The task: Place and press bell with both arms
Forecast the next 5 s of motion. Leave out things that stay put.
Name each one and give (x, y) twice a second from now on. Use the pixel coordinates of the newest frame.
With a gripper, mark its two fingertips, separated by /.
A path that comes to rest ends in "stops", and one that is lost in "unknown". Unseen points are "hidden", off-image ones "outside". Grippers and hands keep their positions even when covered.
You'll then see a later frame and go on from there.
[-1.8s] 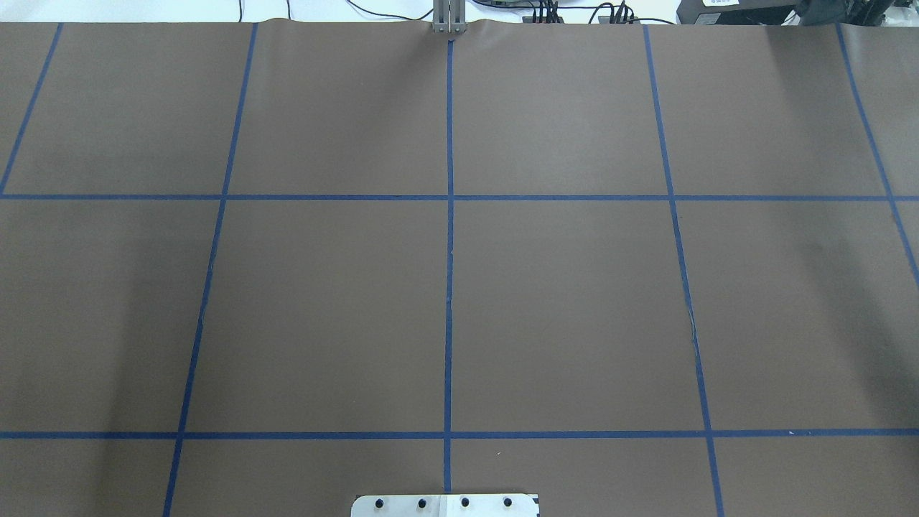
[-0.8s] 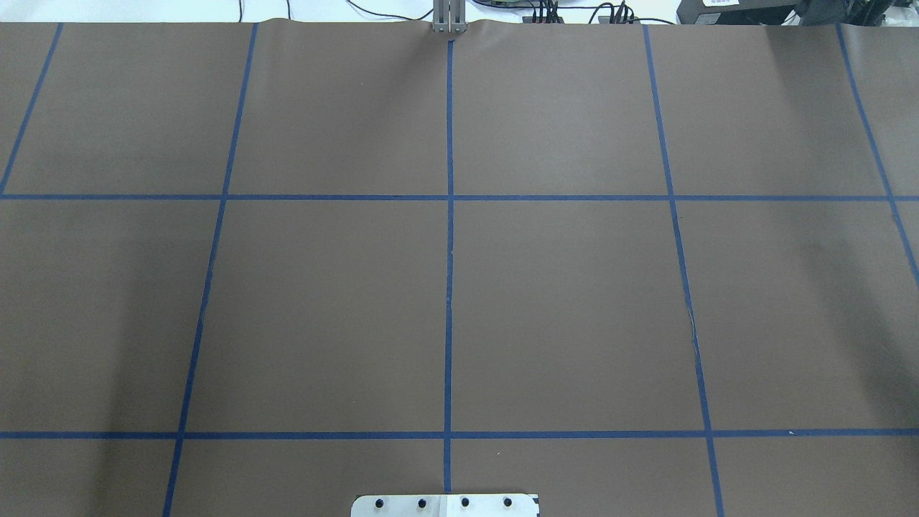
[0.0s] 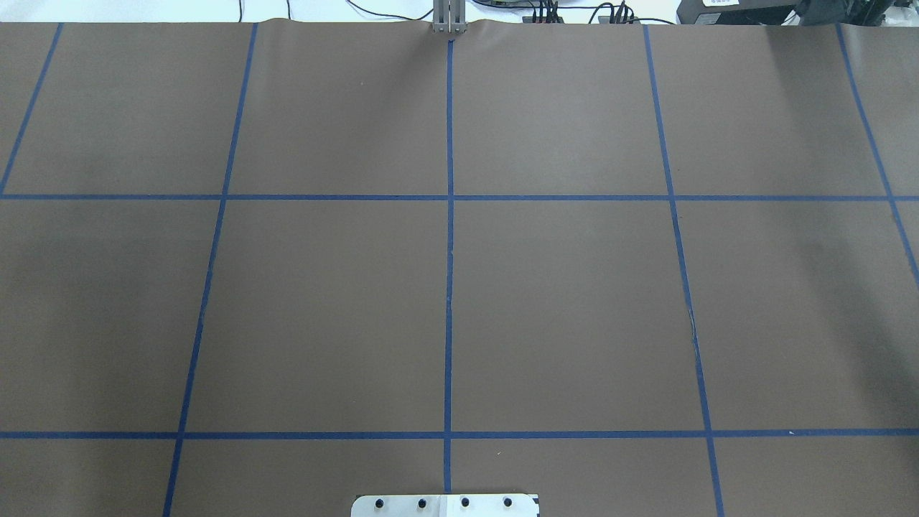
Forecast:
robot's left gripper: outside outside outside outside outside outside outside outside outside outside (10, 356)/(45, 361)

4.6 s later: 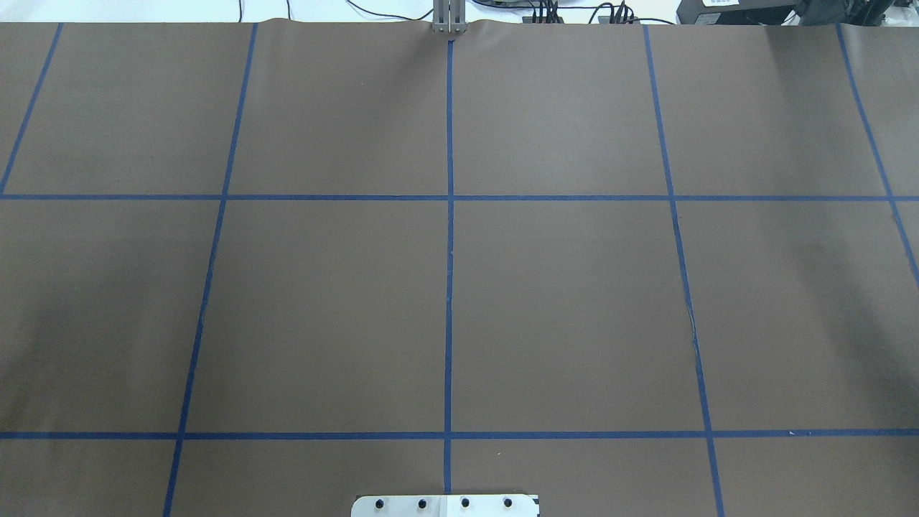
light blue bell: hidden (66, 325) (228, 283) (367, 256) (413, 270) (443, 279) stops
robot's left gripper: outside (42, 331)/(77, 336) (207, 266)/(245, 271) (370, 247)/(408, 252) (416, 269)/(453, 273) (425, 277)/(462, 281) (430, 279)/(467, 282) (428, 275)/(465, 278) (423, 252)/(472, 256) (362, 212)/(415, 212) (230, 210)/(280, 215)
robot's right gripper: outside outside outside outside outside outside outside outside (849, 170)/(897, 161) (664, 157)/(719, 160) (522, 220)/(556, 224)

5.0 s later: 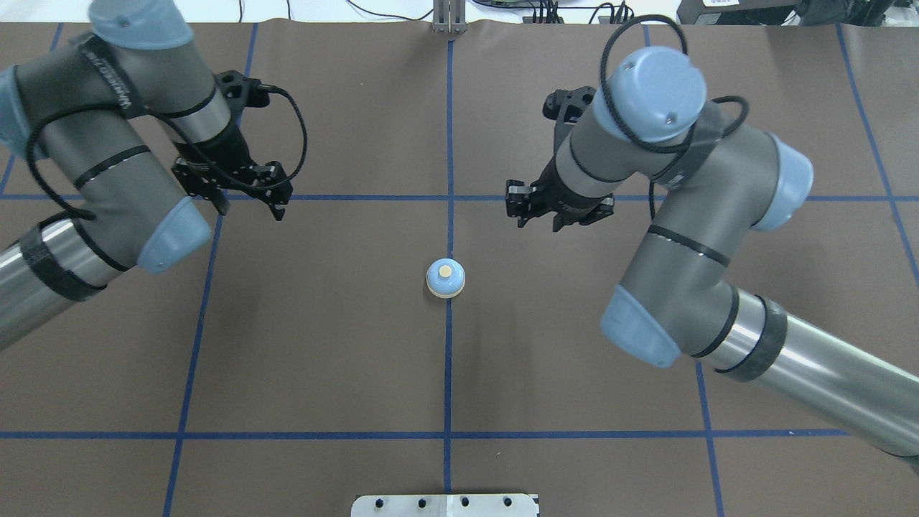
robot's left gripper: (228, 210)/(278, 215) (146, 212)/(198, 219) (135, 216)/(189, 224) (136, 216)/(189, 224) (136, 216)/(189, 224) (137, 215)/(190, 223) (117, 208)/(169, 219) (2, 188)/(52, 206) outside outside outside
robot's right gripper: (520, 221)/(554, 225) (456, 256)/(456, 256) (450, 259)/(450, 259) (450, 264)/(450, 264) (447, 271)/(447, 271) (470, 245)/(470, 245) (627, 206)/(627, 206) (834, 181)/(835, 181) outside outside outside

